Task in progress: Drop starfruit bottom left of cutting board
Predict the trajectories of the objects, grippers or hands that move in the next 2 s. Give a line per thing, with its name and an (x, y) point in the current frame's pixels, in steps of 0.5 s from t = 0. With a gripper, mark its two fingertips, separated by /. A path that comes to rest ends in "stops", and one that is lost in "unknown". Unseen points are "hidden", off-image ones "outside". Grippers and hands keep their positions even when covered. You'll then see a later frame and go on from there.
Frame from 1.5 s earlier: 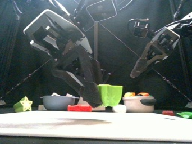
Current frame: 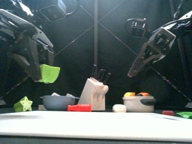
green toy starfruit piece: (49, 74) (32, 84) (17, 94) (14, 102) (12, 107)
robot's left gripper: (52, 70)/(34, 65) (32, 73)/(13, 66) (20, 89)/(5, 85) (16, 96)/(4, 93) (16, 97)/(3, 92)
robot's right gripper: (134, 62)/(130, 71) (135, 63)/(131, 72) (134, 65)/(131, 73) (135, 67)/(131, 75) (135, 67)/(131, 75)

